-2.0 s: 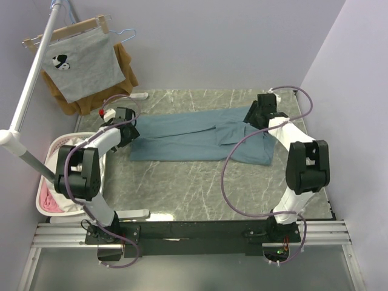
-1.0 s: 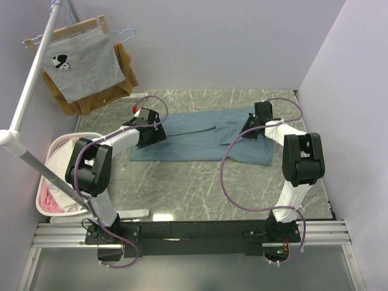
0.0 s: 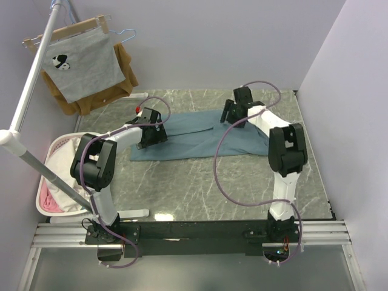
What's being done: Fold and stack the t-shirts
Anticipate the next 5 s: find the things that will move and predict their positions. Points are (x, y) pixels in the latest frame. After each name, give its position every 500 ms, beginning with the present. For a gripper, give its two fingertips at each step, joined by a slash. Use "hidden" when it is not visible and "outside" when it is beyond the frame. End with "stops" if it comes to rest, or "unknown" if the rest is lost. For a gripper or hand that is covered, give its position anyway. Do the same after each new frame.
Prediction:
blue t-shirt: (202, 135) (202, 135) (202, 136) (202, 142) (197, 152) (196, 151) (193, 150) (190, 148) (193, 150) (200, 153) (203, 155)
robot's left gripper: (146, 146)/(164, 141) (147, 132)/(165, 127) (151, 136)/(168, 131) (151, 156)/(168, 150) (153, 168)/(173, 164) (205, 108)/(221, 109) (219, 128)/(229, 129) (203, 117)/(214, 117) (198, 117)/(211, 117) (187, 121)/(201, 119) (191, 114)/(206, 114)
robot's right gripper: (222, 122)/(233, 126) (242, 127)/(254, 133) (247, 134)/(259, 140) (248, 126)/(259, 130) (250, 108)/(264, 112) (254, 138)/(268, 146) (222, 145)/(235, 150) (186, 161)/(199, 163) (192, 162)/(206, 164) (220, 163)/(235, 165) (217, 154)/(227, 155)

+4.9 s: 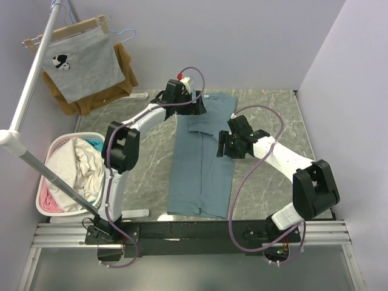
robot's left gripper: (191, 112)/(206, 112) (182, 131)/(199, 132) (179, 135)/(195, 135) (179, 134)/(195, 135) (179, 134)/(195, 135) (179, 135)/(195, 135) (179, 135)/(195, 135) (172, 150)/(189, 150) (170, 160)/(187, 159) stops
robot's right gripper: (218, 156)/(231, 157) (213, 153)/(221, 154) (214, 156)/(219, 156) (216, 157)/(219, 157) (214, 158)/(218, 158) (213, 161)/(213, 161) (209, 166)/(221, 165) (199, 185)/(207, 184) (192, 208)/(201, 206) (199, 210)/(206, 209) (207, 210)/(207, 210)

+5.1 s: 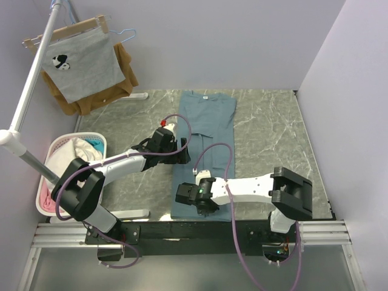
robot's left gripper: (173, 159)/(190, 159) (173, 159)/(190, 159) (175, 138)/(194, 139) (177, 112)/(193, 110) (188, 111)/(201, 109) (189, 109)/(200, 108) (189, 109)/(193, 109) (188, 111)/(188, 111) (180, 110)/(193, 108) (193, 105)/(203, 105) (197, 115)/(208, 115)
robot's right gripper: (208, 210)/(208, 210) (205, 221)/(216, 218) (215, 179)/(232, 181) (226, 129)/(239, 133) (223, 114)/(234, 119) (223, 114)/(233, 120) (224, 115)/(235, 120) (229, 119)/(240, 124) (231, 123)/(243, 128) (231, 127)/(243, 133) (231, 128)/(243, 133)

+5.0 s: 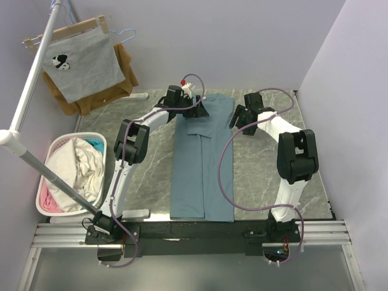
blue t-shirt: (203, 158) (201, 156) (199, 153) (198, 152) (198, 152) (198, 152) (198, 152) (198, 152) (196, 148) (195, 139) (195, 132)
robot's left gripper: (197, 115)/(208, 115) (190, 108)/(202, 107) (184, 110)/(197, 109) (174, 142)/(193, 141) (164, 196)/(183, 194) (165, 211)/(183, 209) (173, 207)/(185, 205) (176, 207)/(176, 207) (175, 197)/(175, 197) (170, 166)/(171, 166) (171, 149)/(172, 148)
robot's right gripper: (231, 127)/(243, 133) (234, 130)/(246, 136) (230, 140)/(244, 145) (236, 171)/(250, 175) (227, 189)/(241, 193) (226, 199)/(237, 203) (226, 199)/(233, 202) (229, 201)/(229, 201) (224, 191)/(224, 191) (216, 162)/(216, 162) (220, 147)/(220, 147)

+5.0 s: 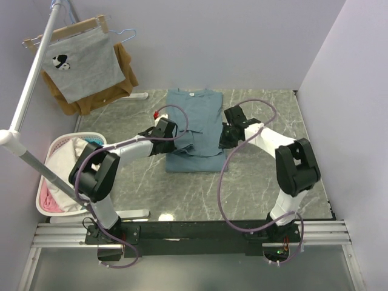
robot's left gripper: (171, 148)/(172, 148) (161, 131)/(179, 128) (172, 143)/(189, 141) (177, 147)/(193, 145) (178, 142)/(195, 139) (176, 139)/(193, 136) (175, 139)/(191, 137) (171, 142)/(187, 140) (175, 141)/(182, 140) (170, 140)/(182, 139) (169, 140)/(176, 140)
robot's right gripper: (220, 147)/(220, 147) (220, 128)/(232, 132) (205, 148)/(215, 150) (205, 149)/(215, 152) (203, 144)/(214, 146) (210, 127)/(220, 130) (199, 146)/(209, 148) stops

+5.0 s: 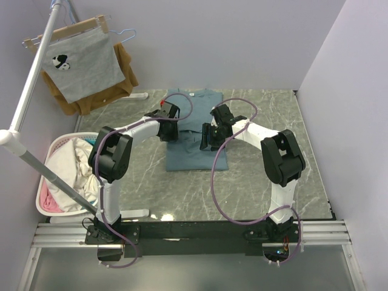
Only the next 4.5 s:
blue t-shirt: (195, 130) (195, 130) (195, 130) (195, 130) (195, 130) (195, 131) (196, 133) (199, 138) stops
robot's left gripper: (169, 141)/(176, 140) (172, 140)/(172, 140) (165, 137)/(165, 137) (154, 136)/(173, 133) (151, 161)/(169, 157) (162, 165)/(176, 161) (170, 172)/(170, 172) (166, 176)/(167, 175) (159, 178)/(170, 175) (169, 178)/(170, 177)
robot's right gripper: (201, 148)/(211, 150) (201, 148)/(211, 149) (208, 147)/(218, 149) (211, 146)/(223, 147) (220, 161)/(233, 164) (219, 161)/(229, 164) (218, 167)/(218, 167) (226, 176)/(228, 177) (226, 176)/(234, 180) (222, 177)/(225, 179)

